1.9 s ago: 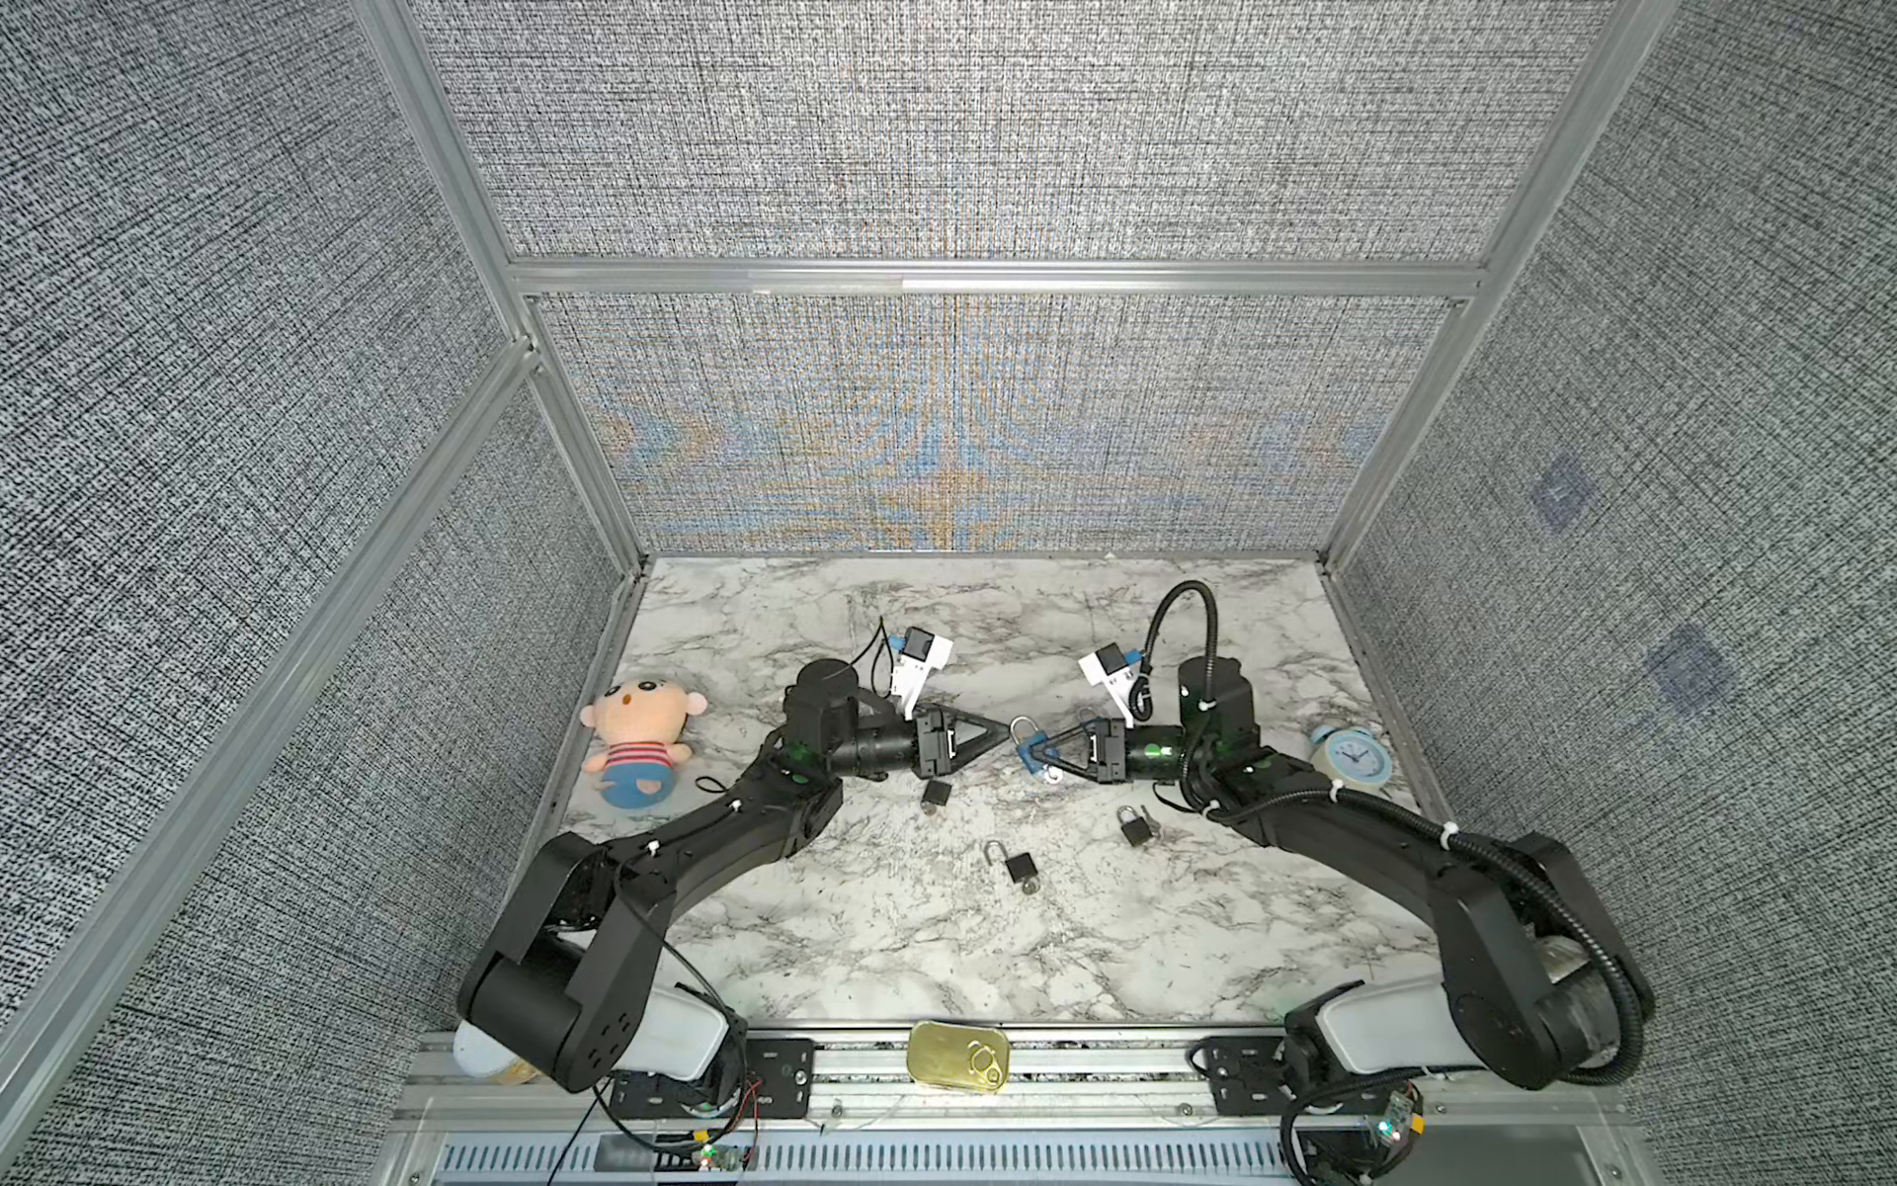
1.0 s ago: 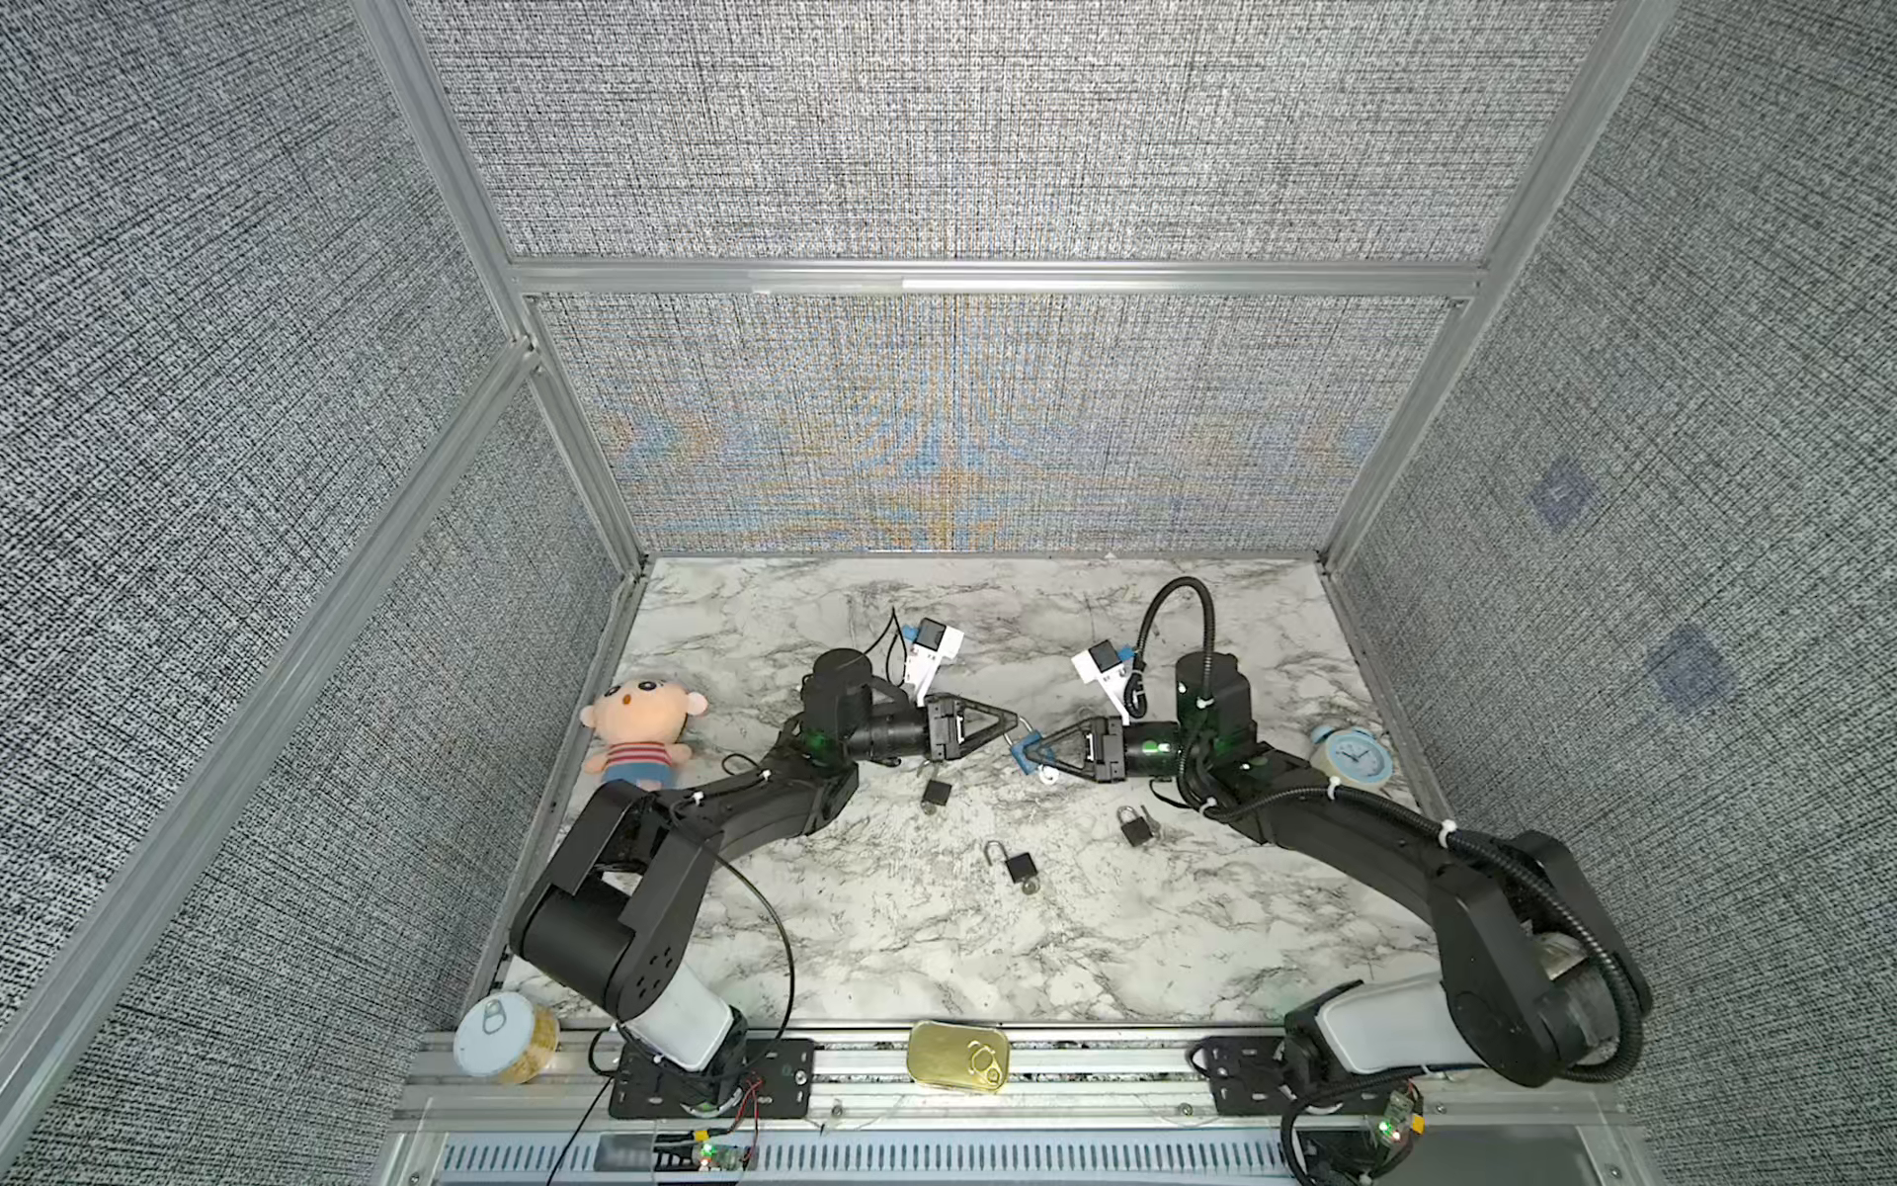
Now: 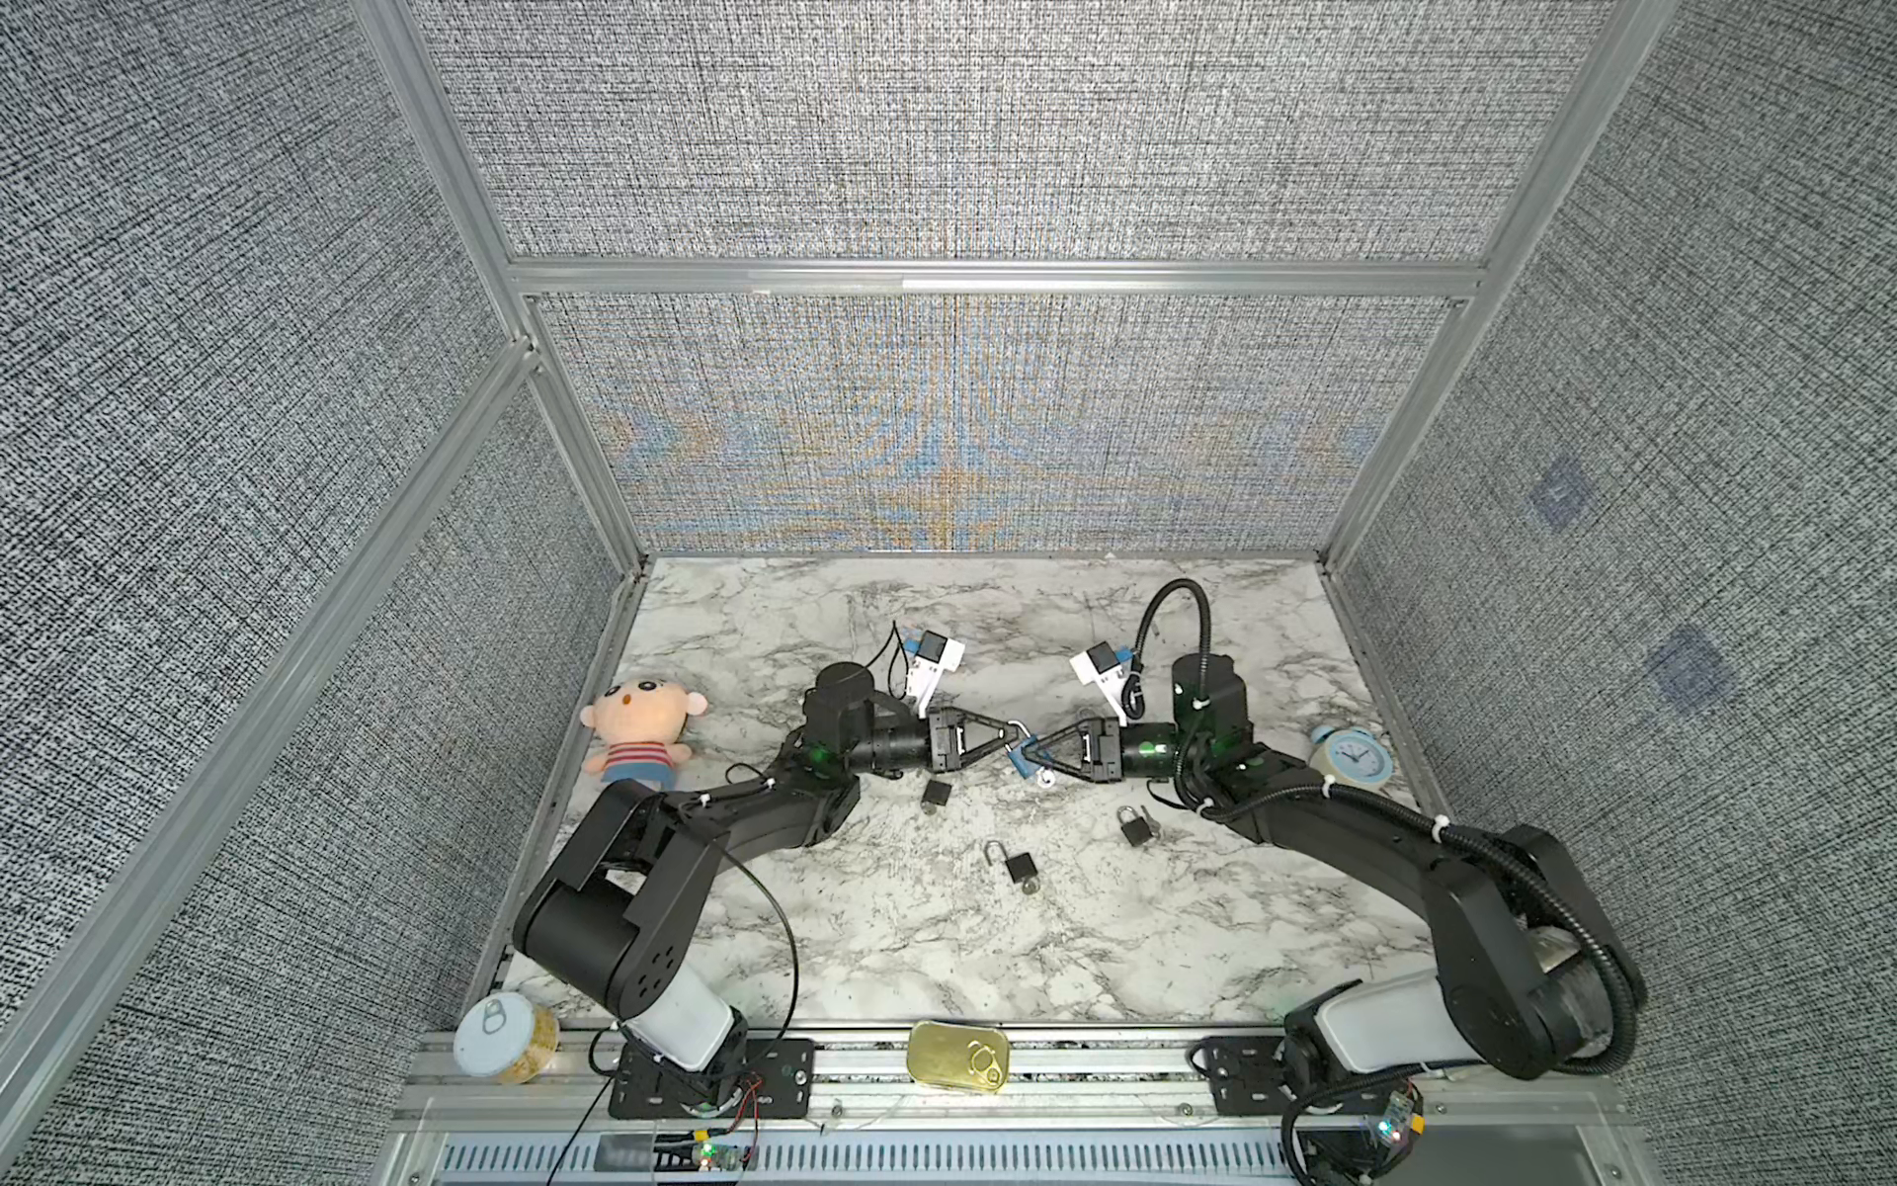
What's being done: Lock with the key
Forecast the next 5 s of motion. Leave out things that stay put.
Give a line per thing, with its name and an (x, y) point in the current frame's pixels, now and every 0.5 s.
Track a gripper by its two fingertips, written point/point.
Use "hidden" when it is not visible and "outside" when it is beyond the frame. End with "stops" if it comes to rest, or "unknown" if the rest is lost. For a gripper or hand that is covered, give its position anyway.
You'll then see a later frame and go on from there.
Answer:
blue padlock: (1026, 753) (1027, 739) (1028, 726) (1028, 717) (1026, 715) (1017, 708) (1011, 703) (1018, 709) (1025, 716) stops
small silver key: (1043, 777) (1045, 763) (1046, 749) (1046, 741) (1044, 739) (1047, 738) (1059, 731) (1070, 726) stops
robot's left gripper: (1015, 732)/(1016, 733) (1013, 715)/(1014, 715) (1015, 701)/(1016, 701) (1015, 699)/(1016, 699) (1015, 696)/(1015, 696) (999, 683)/(1000, 683) (995, 682)/(996, 682) (1008, 687)/(1009, 686) (1018, 700)/(1020, 699) (1017, 715)/(1019, 715) (1011, 717)/(1019, 713)
robot's right gripper: (1026, 751)/(1029, 751) (1049, 741)/(1053, 742) (1052, 739)/(1054, 740) (1047, 738)/(1048, 739) (1042, 738)/(1042, 738) (1050, 754)/(1050, 754) (1066, 740)/(1066, 740) (1080, 736)/(1080, 736) stops

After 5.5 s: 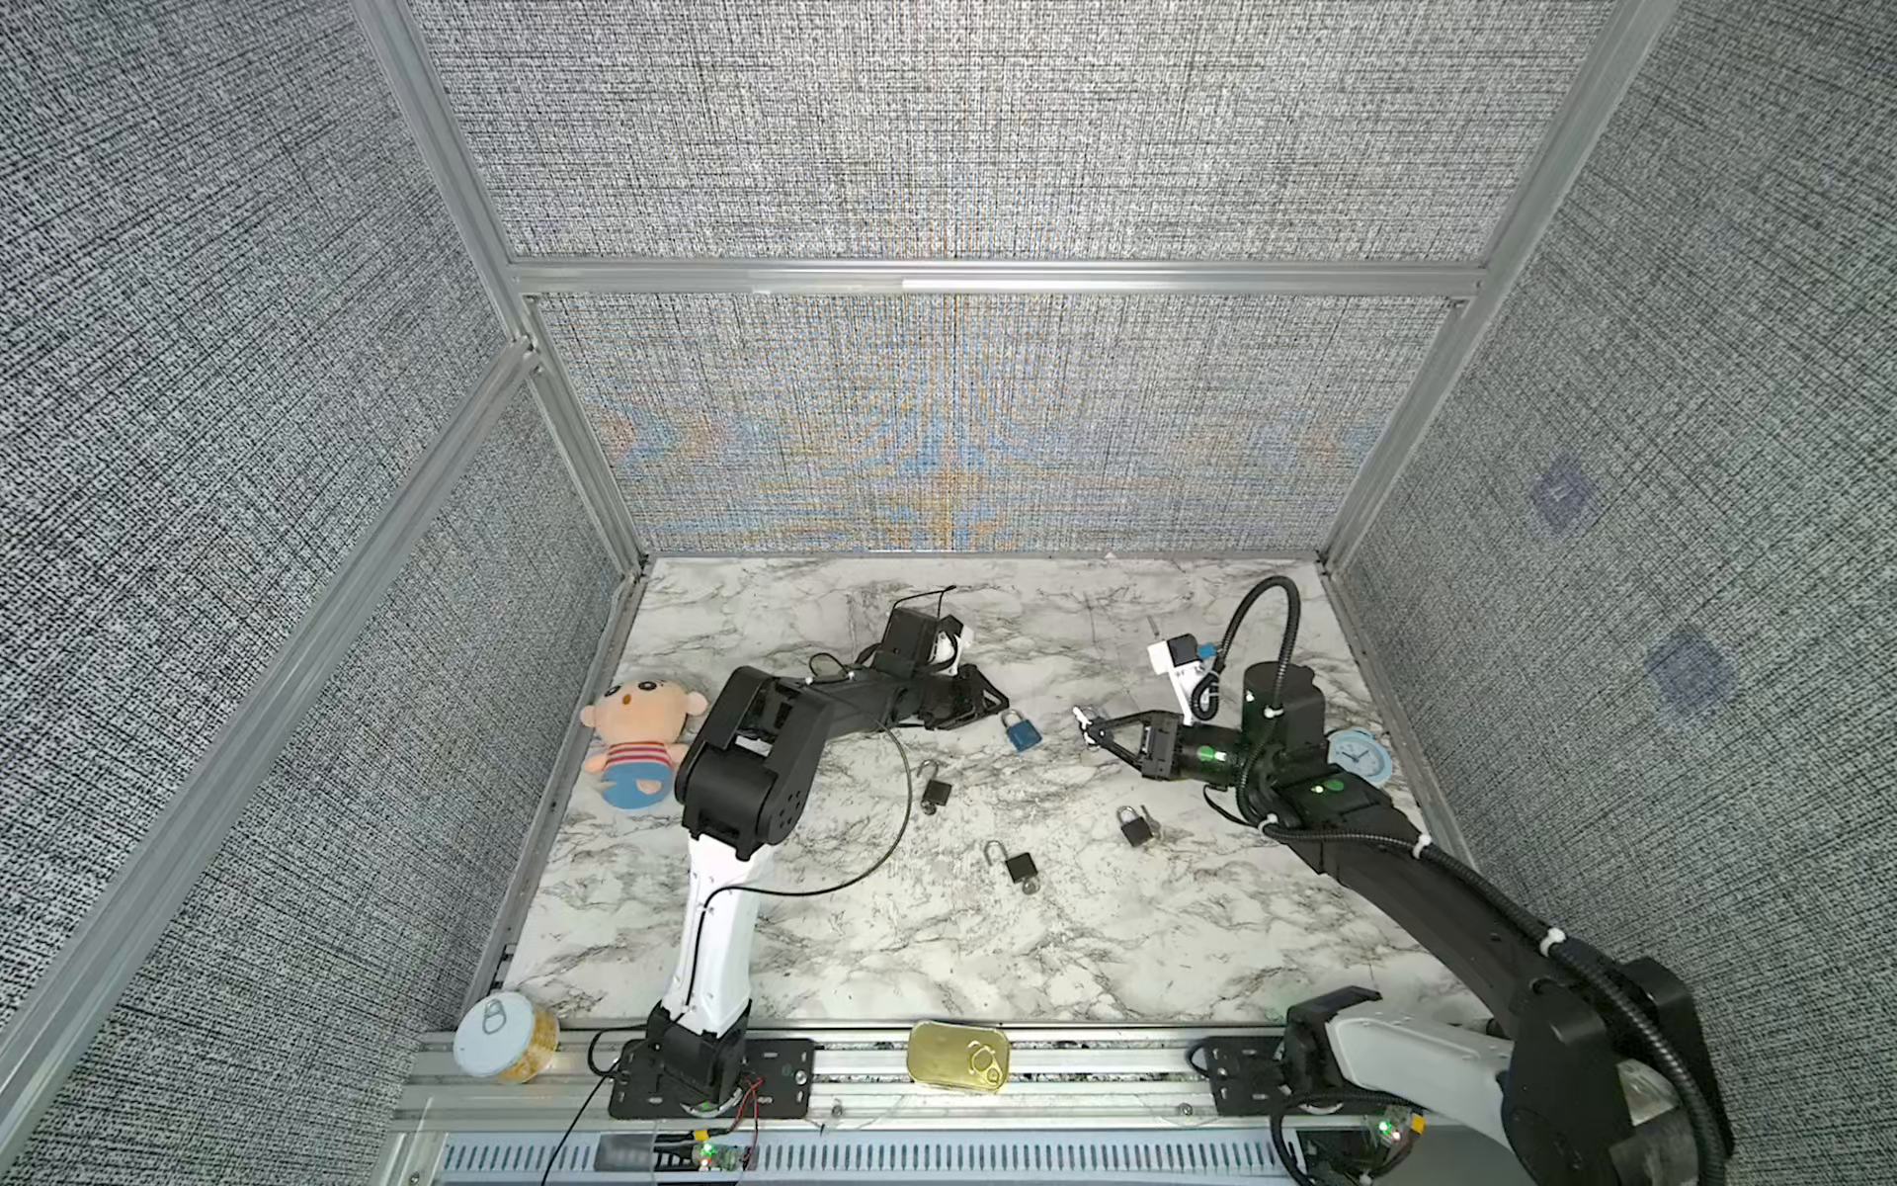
robot's left gripper: (997, 707)/(1007, 703) (970, 679)/(981, 676) (943, 682)/(957, 681) (943, 690)/(958, 690) (945, 694)/(959, 694) (945, 693)/(959, 692) (931, 694)/(946, 694) (914, 695)/(930, 695) (904, 726)/(920, 725) stops
robot's right gripper: (1090, 730)/(1090, 730) (1076, 722)/(1076, 722) (1054, 709)/(1054, 709) (1046, 712)/(1046, 712) (1042, 717)/(1046, 719) (1043, 711)/(1050, 714) (1034, 730)/(1042, 732) (1032, 780)/(1043, 778) (1033, 847)/(1054, 838) (1013, 862)/(1042, 849) (1007, 868)/(1032, 855)

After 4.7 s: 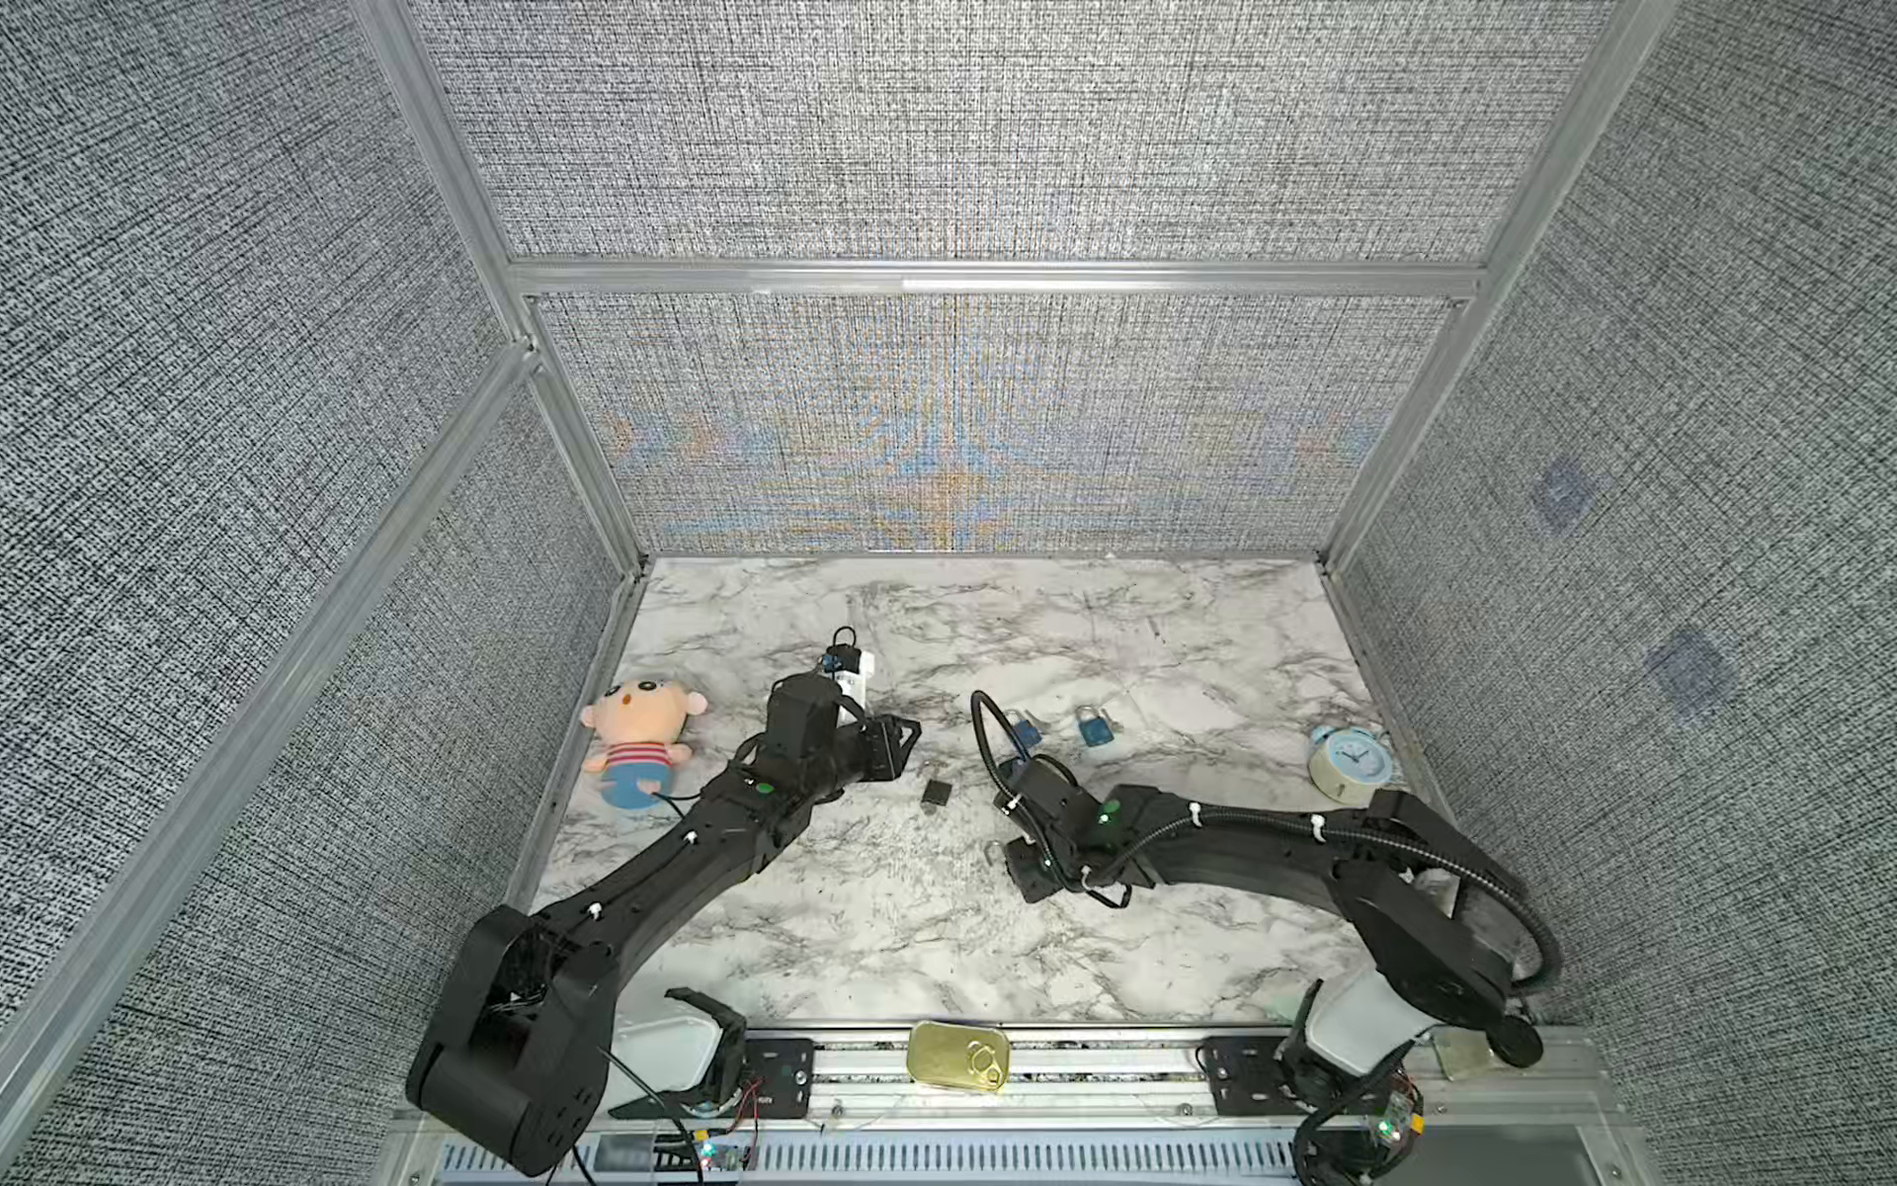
black padlock with key: (1017, 863) (1012, 863) hidden hidden hidden (1014, 830) (1018, 804) (1022, 796) (1026, 794) (1026, 792) (1026, 777)
robot's left gripper: (902, 729)/(918, 728) (901, 735)/(917, 734) (898, 736)/(914, 734) (895, 735)/(911, 734) (899, 741)/(915, 739) (926, 747)/(941, 745) (971, 758)/(984, 758) (999, 761)/(1011, 762) (1005, 770)/(1015, 771) stops
robot's right gripper: (1014, 871)/(1042, 858) (1008, 868)/(1032, 856) (1004, 875)/(1027, 862) (1004, 877)/(1025, 865) (1006, 873)/(1024, 863) (1014, 841)/(1032, 834) (1022, 806)/(1040, 800) (1023, 801)/(1041, 796) stops

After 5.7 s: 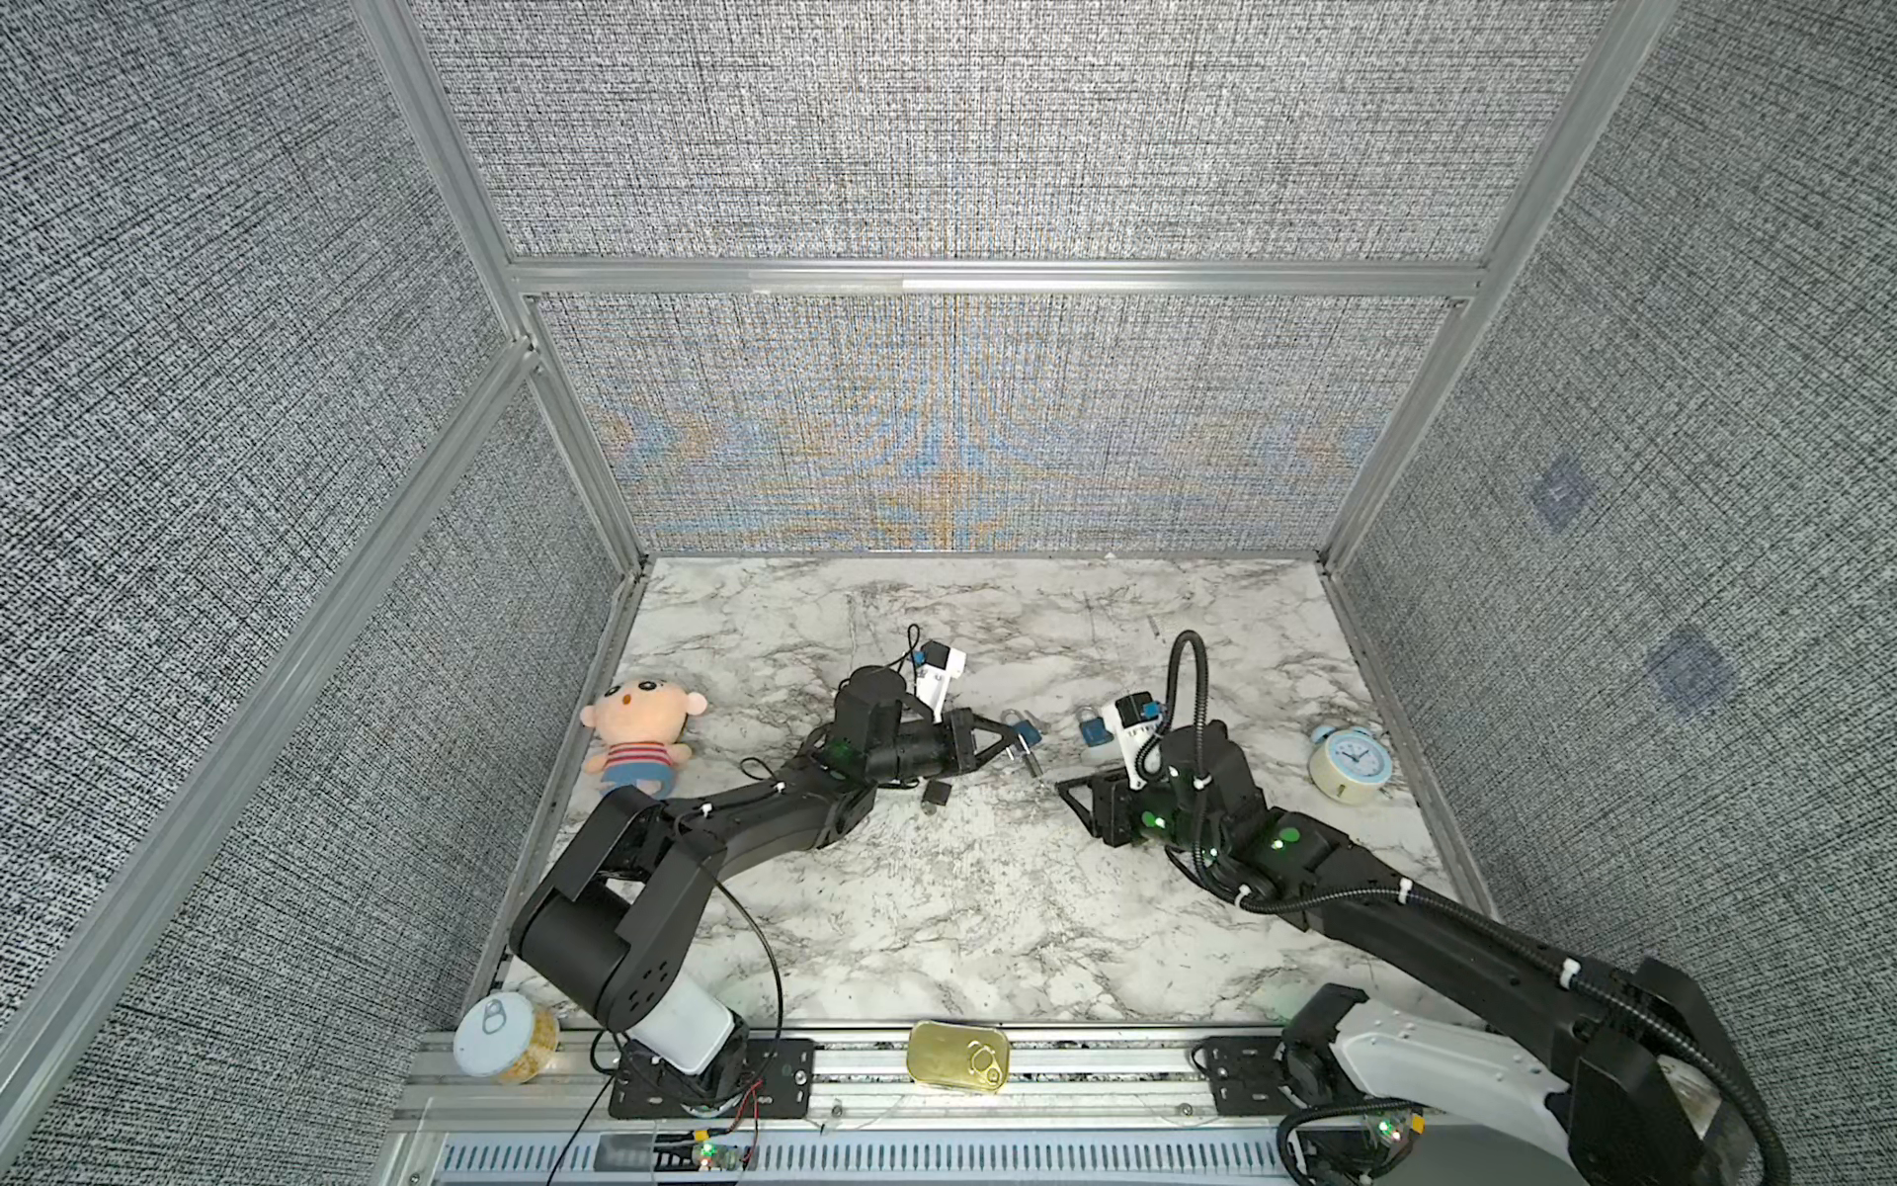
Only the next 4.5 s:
robot's right gripper: (1060, 788)/(1088, 781) (1033, 765)/(1059, 757) (1038, 753)/(1053, 748) (1036, 752)/(1049, 748) (1042, 754)/(1044, 753) (1043, 773)/(1045, 772) (1055, 778)/(1056, 778) stops

